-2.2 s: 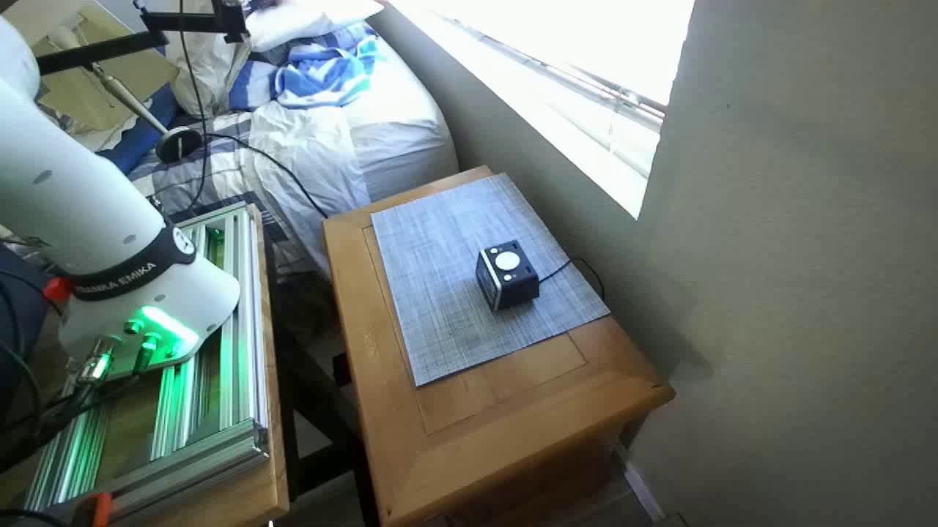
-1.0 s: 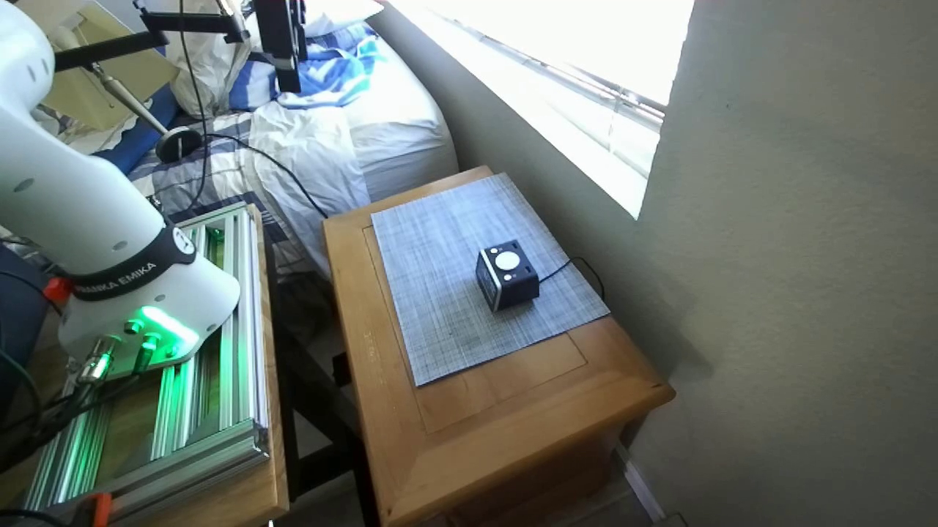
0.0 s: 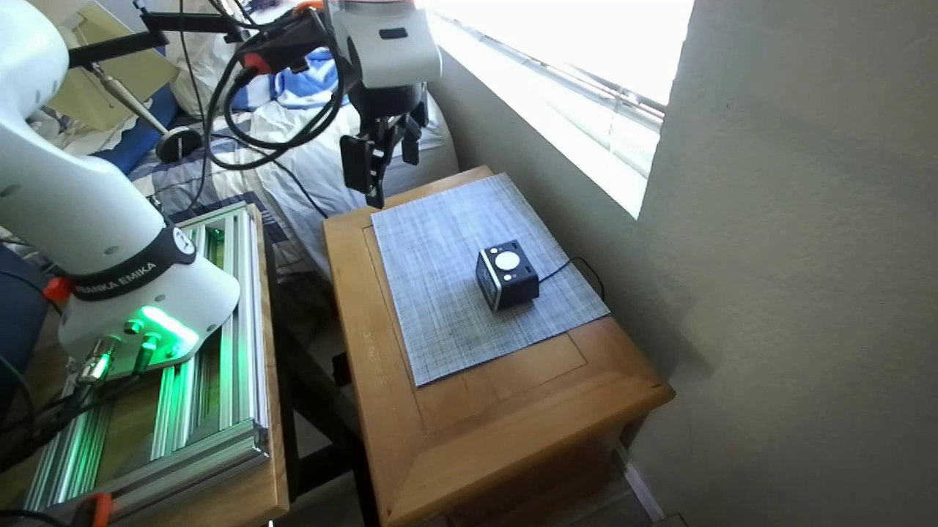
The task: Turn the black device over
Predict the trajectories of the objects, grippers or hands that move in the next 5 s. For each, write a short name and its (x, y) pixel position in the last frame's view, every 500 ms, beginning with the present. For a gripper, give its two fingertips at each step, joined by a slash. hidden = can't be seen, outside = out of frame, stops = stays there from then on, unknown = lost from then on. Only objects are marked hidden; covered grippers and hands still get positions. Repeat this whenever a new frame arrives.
gripper: (377, 205)/(410, 166) (383, 216)/(422, 177) (415, 250)/(463, 218) (453, 264)/(503, 237) (480, 274)/(529, 253) (491, 284)/(539, 266) (496, 291)/(545, 276) (493, 289)/(542, 277) (492, 290)/(542, 279) (490, 290)/(539, 281) (493, 290)/(534, 284)

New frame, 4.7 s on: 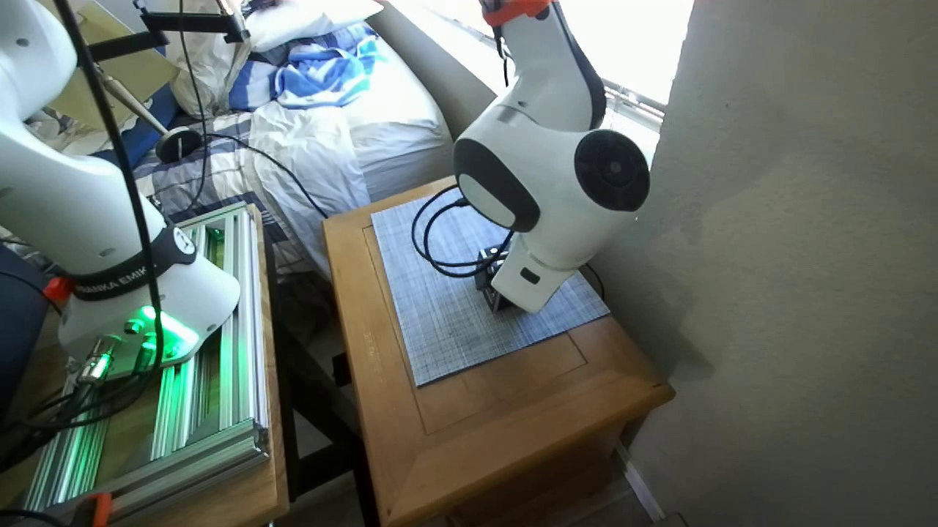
black cube-shaped device: (507, 275) (509, 270) (512, 264) (510, 259) (504, 256) (501, 252) (498, 250) (496, 246) stops
gripper: (489, 289)/(538, 281) (493, 290)/(534, 283) (497, 277)/(538, 268) (493, 259)/(532, 248) (489, 257)/(527, 245) (486, 252)/(524, 240) (482, 243)/(520, 232) (475, 234)/(513, 223) (476, 233)/(514, 222) (476, 230)/(512, 219) (472, 227)/(508, 215)

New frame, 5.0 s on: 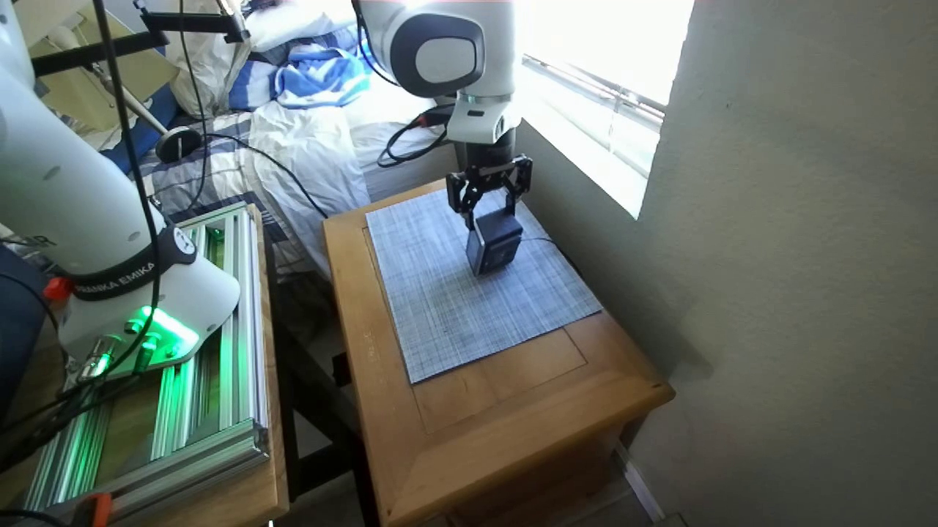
gripper: (472, 227)/(508, 215) (472, 228)/(509, 216) (472, 228)/(508, 215) (473, 231)/(510, 217) (469, 230)/(504, 217) (461, 226)/(495, 212) (453, 223)/(493, 207) (462, 222)/(504, 206) (463, 220)/(505, 203) (455, 225)/(497, 206) (453, 229)/(494, 208)

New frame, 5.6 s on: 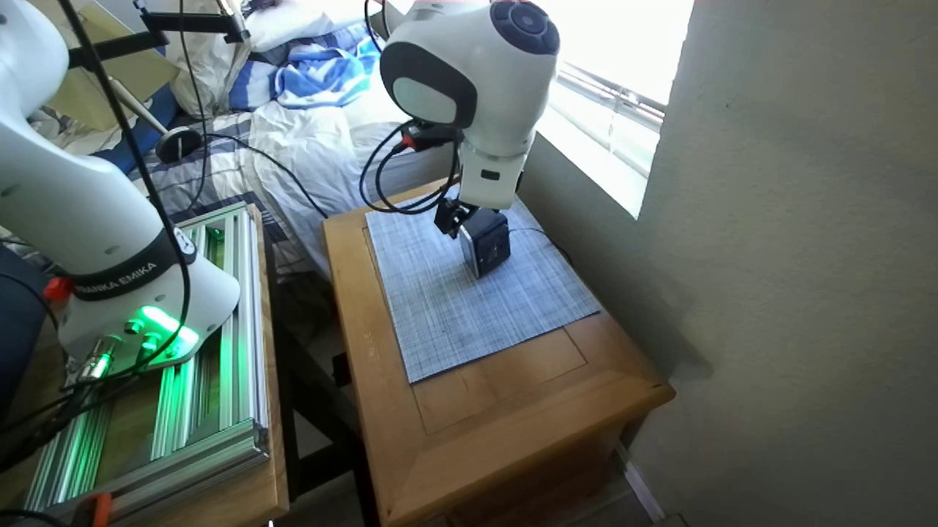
black cube-shaped device: (484, 242) (484, 242) (484, 242) (484, 242) (485, 242) (486, 242) (492, 245) (500, 254) (502, 264) stops
gripper: (452, 235)/(491, 212) (460, 236)/(497, 210) (462, 235)/(499, 209) (463, 237)/(499, 211) (464, 243)/(500, 218) (467, 246)/(501, 222) (468, 245)/(504, 222) (481, 253)/(520, 231) (479, 265)/(520, 243) (475, 261)/(515, 241) (474, 258)/(514, 238)

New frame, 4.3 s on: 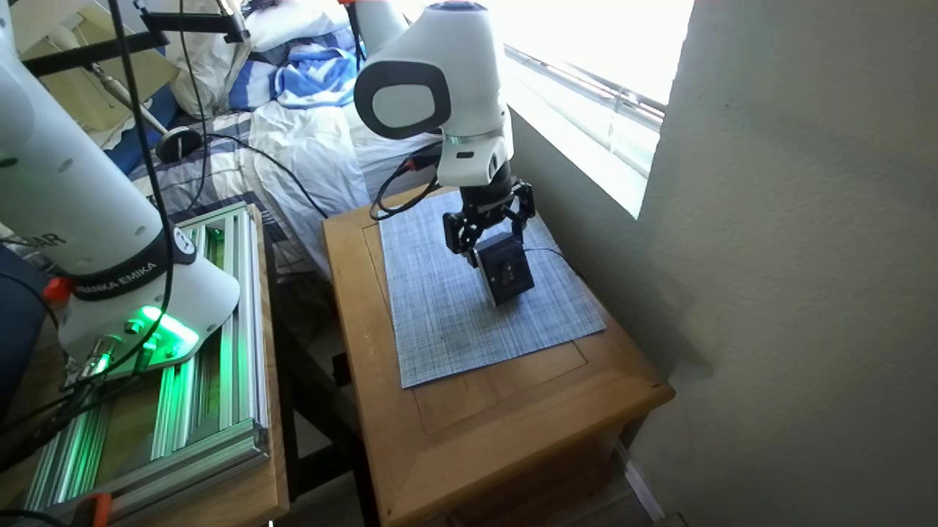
black cube-shaped device: (503, 269) (502, 266) (501, 263) (500, 261) (500, 261) (505, 253) (503, 252) (486, 244) stops
gripper: (475, 264)/(516, 243) (474, 259)/(514, 239) (474, 257)/(513, 237) (471, 255)/(513, 234) (470, 254)/(512, 234) (476, 237)/(516, 214) (473, 236)/(515, 214) (462, 229)/(502, 208) (460, 226)/(501, 206) (452, 214)/(485, 188) (446, 205)/(465, 174)

